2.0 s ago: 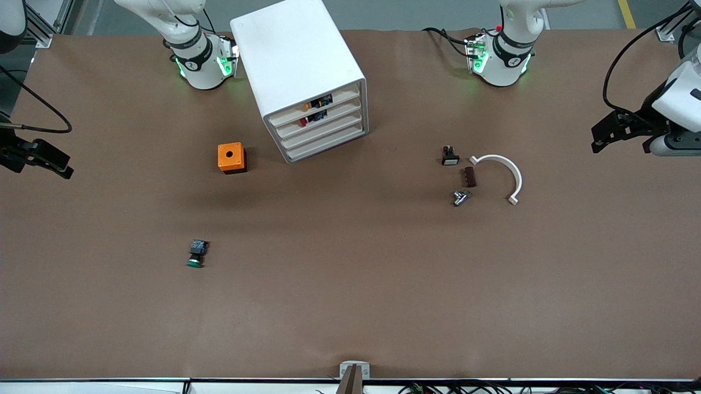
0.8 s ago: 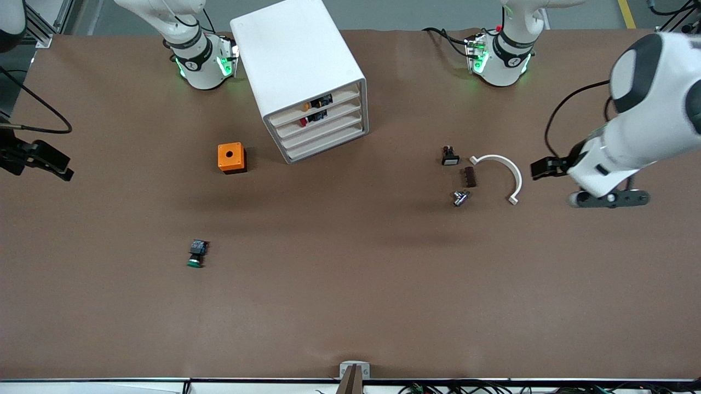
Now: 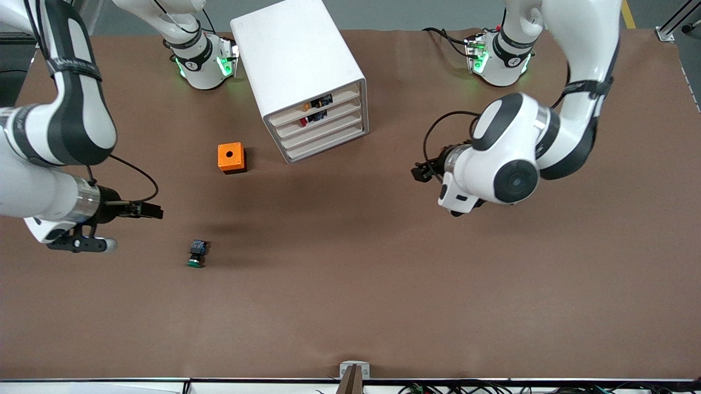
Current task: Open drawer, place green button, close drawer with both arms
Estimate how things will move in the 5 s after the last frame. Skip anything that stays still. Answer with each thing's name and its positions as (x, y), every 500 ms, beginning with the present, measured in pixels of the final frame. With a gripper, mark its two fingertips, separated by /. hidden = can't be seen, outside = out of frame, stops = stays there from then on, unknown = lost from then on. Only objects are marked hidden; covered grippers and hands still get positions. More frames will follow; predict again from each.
green push button: (197, 254) (197, 254) (197, 254) (197, 254) (195, 253) (197, 250) (216, 241) (232, 225) (266, 203) (306, 182) (324, 172)
white drawer: (310, 105) (310, 105) (310, 105) (310, 105) (310, 105) (310, 105) (311, 108) (317, 119) (323, 134) (326, 139) (327, 142)
robot's left gripper: (417, 166)/(448, 149) (378, 174)/(395, 147) (363, 168)/(367, 143) (349, 146)/(352, 124) (345, 133)/(347, 116) (345, 118)/(346, 111) (346, 120)/(347, 116) (352, 134)/(353, 130) (358, 149)/(359, 145) (360, 155)/(361, 150) (360, 167)/(365, 148)
robot's right gripper: (126, 213)/(160, 214) (160, 230)/(189, 235) (180, 243)/(205, 251) (189, 244)/(206, 250) (192, 244)/(202, 248) (194, 242)/(204, 248) (215, 231)/(225, 239) (233, 214)/(242, 224) (266, 191)/(273, 203) (307, 171)/(313, 183) (328, 161)/(333, 172)

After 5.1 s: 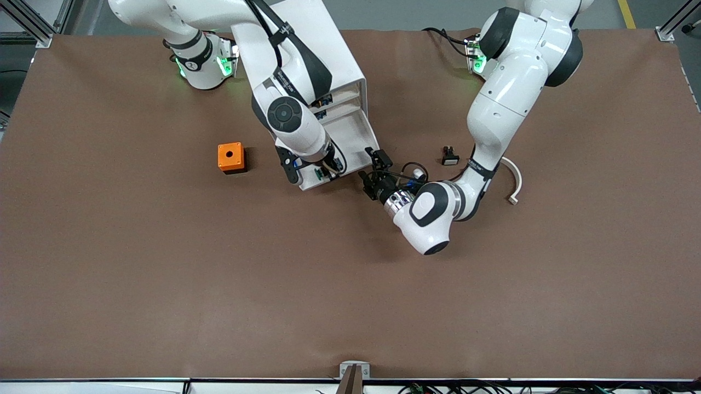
green push button: (328, 171) (328, 171) (328, 171) (328, 171) (328, 171) (328, 171) (328, 171) hidden (315, 141) (311, 134) (311, 134)
white drawer: (328, 142) (328, 142) (328, 142) (328, 142) (328, 142) (328, 142) (326, 139) (320, 127) (313, 113) (310, 105) (310, 105)
robot's left gripper: (360, 170)/(366, 148) (361, 188)/(376, 163) (361, 208)/(381, 185) (355, 225)/(379, 206) (337, 217)/(364, 204) (334, 202)/(360, 191) (327, 185)/(354, 176) (325, 168)/(351, 157) (319, 157)/(344, 144) (312, 148)/(335, 133) (311, 147)/(333, 131)
robot's right gripper: (331, 160)/(337, 171) (327, 157)/(335, 174) (271, 170)/(288, 196) (164, 197)/(191, 214) (72, 198)/(108, 204) (42, 177)/(84, 178) (47, 173)/(90, 174) (65, 172)/(108, 171) (51, 172)/(95, 172) (38, 173)/(84, 173) (32, 184)/(79, 184)

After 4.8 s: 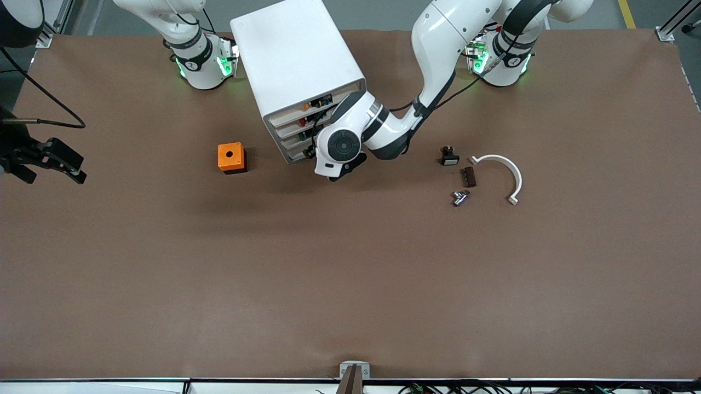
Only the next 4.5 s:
robot's left gripper: (311, 147)/(334, 131) (313, 152)/(335, 136) (326, 187)/(351, 170) (393, 181)/(427, 172) (490, 168)/(529, 165) (551, 154)/(590, 154) (552, 152)/(592, 152) (555, 153)/(595, 153) (569, 153)/(610, 153) (580, 148)/(624, 149)

